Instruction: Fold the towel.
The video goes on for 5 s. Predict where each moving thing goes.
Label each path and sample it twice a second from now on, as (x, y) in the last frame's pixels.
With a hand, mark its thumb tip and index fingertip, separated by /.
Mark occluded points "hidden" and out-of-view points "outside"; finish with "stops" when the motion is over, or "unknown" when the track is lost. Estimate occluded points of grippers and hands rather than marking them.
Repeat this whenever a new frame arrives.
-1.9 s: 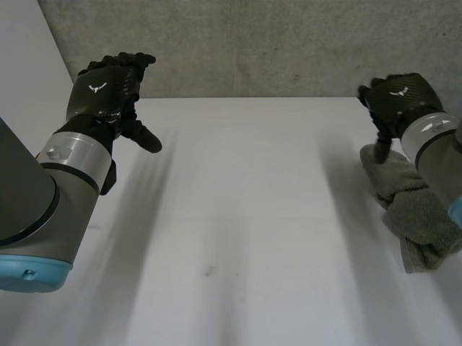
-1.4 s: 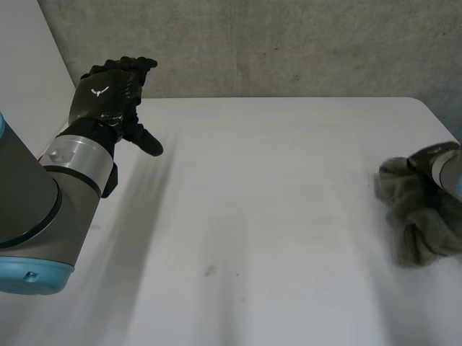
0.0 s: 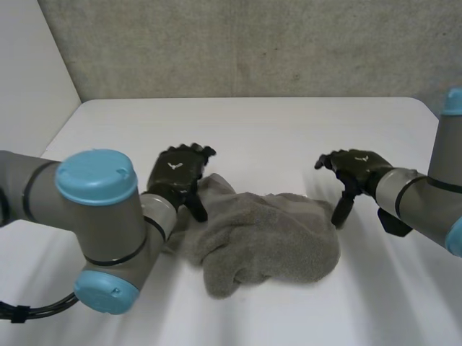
grey towel: (253, 234) (251, 236) (249, 210) (226, 222) (219, 227) (220, 226) (221, 226) (222, 226) (233, 173) (247, 106) (249, 110)
left robot hand: (203, 218)/(213, 153) (214, 226)/(228, 197) (215, 178)/(224, 157) (140, 214)/(136, 154) (152, 211)/(158, 142) (200, 213)/(225, 169) (200, 215)/(227, 186) (200, 213)/(223, 192) outside outside outside
right robot hand: (336, 223)/(318, 166) (334, 238)/(321, 199) (312, 153)/(300, 128) (241, 206)/(212, 152) (274, 234)/(245, 174) (322, 267)/(295, 213) (317, 262)/(293, 215) (315, 249)/(297, 219) (359, 163)/(345, 140) (413, 57)/(404, 40) (426, 18)/(417, 3)

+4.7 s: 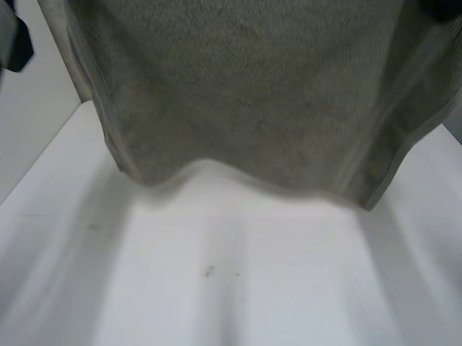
grey towel: (253, 79) (247, 130) (236, 102) (216, 118) (224, 164) (225, 161) (224, 163) (230, 180) (241, 203) stops
left robot hand: outside (88, 50)/(91, 30) (107, 43)/(107, 26) (104, 136)/(107, 118) (116, 203)/(120, 183) (114, 205)/(119, 185) (107, 219)/(114, 199) (111, 218)/(118, 198) (125, 201)/(131, 182) (141, 178)/(146, 158) (131, 164)/(134, 107)
right robot hand: (435, 14)/(427, 0) (420, 20)/(409, 5) outside (327, 143)/(315, 121) (334, 199)/(320, 177) (346, 193)/(338, 178) (367, 181)/(357, 163) (376, 175)/(364, 155) (376, 178)/(363, 158) (364, 166)/(354, 148) (376, 157)/(365, 105)

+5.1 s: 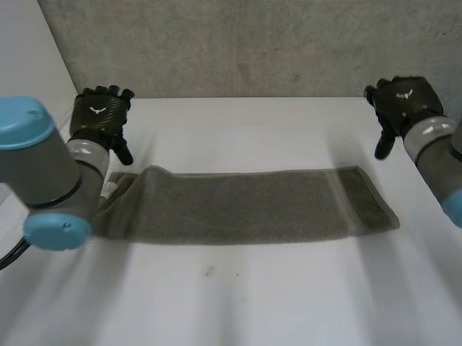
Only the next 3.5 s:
grey towel: (242, 205) (242, 205) (247, 205) (332, 218) (278, 213) (276, 215) (281, 215) (286, 215)
left robot hand: (128, 161)/(131, 95) (115, 203)/(111, 134) (115, 206)/(108, 137) stops
right robot hand: (380, 156)/(369, 95) (387, 229)/(371, 190) (403, 224)/(390, 202) outside (221, 237)/(199, 209) (329, 224)/(308, 164) (343, 218)/(325, 172) (357, 212)/(343, 179)

